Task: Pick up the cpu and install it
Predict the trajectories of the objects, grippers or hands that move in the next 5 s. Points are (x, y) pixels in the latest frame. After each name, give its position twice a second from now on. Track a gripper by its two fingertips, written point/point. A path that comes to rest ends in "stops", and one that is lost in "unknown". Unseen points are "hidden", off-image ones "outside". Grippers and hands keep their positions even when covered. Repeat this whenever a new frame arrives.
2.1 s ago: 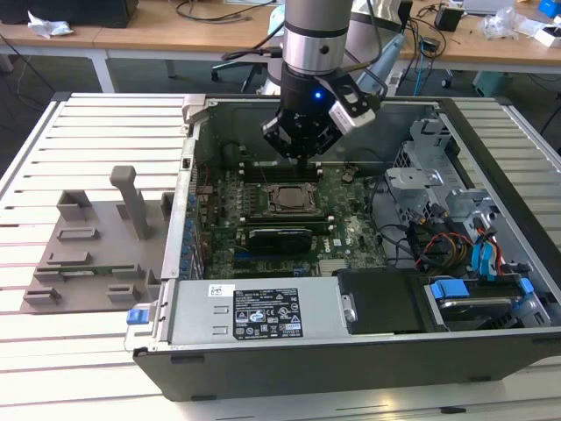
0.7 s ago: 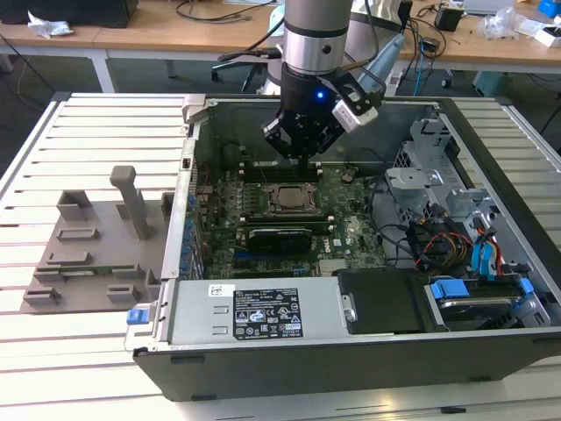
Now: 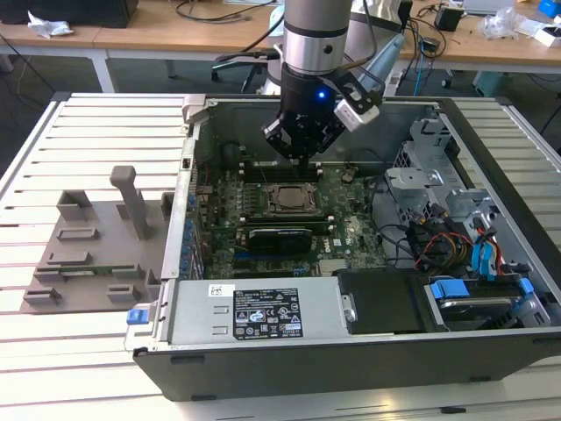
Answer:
gripper: (300, 175)/(300, 175) (300, 174)/(300, 174) (300, 174)/(299, 174) (299, 174)/(299, 174) (292, 174)/(292, 174) (285, 174)/(284, 175) (278, 175)/(278, 175) (271, 175)/(271, 175) (263, 175)/(262, 175) (258, 175)/(258, 175) (254, 175)/(254, 175)

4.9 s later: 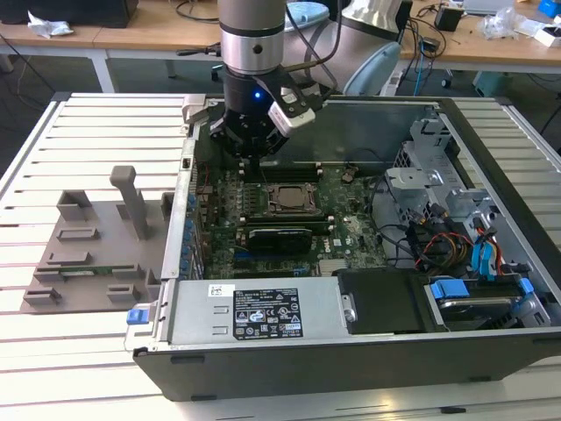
gripper: (255, 175)/(254, 175) (250, 175)/(250, 175) (245, 175)/(245, 175) (238, 175)/(238, 175) (234, 175)/(233, 175) (231, 175)/(231, 175) (234, 172)/(234, 172) (236, 167)/(235, 167) (239, 164)/(239, 164) (248, 163)/(247, 163) (253, 163)/(253, 163)

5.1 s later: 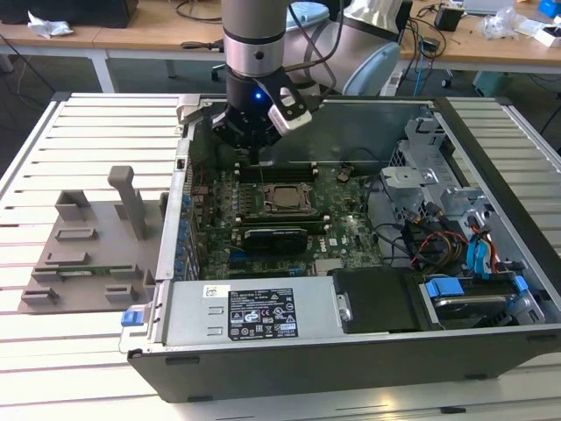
metal CPU socket lever: (261, 174) (262, 174) (263, 174) (263, 174) (269, 175) (275, 175) (281, 176) stops
gripper: (254, 163)/(254, 163) (257, 163)/(257, 163) (258, 163)/(257, 163) (258, 163)/(258, 163) (260, 164)/(259, 164) (262, 165)/(261, 165) (265, 166)/(264, 166) (268, 167)/(267, 167) (269, 170)/(269, 170) (270, 174)/(269, 174) (270, 175)/(269, 175)

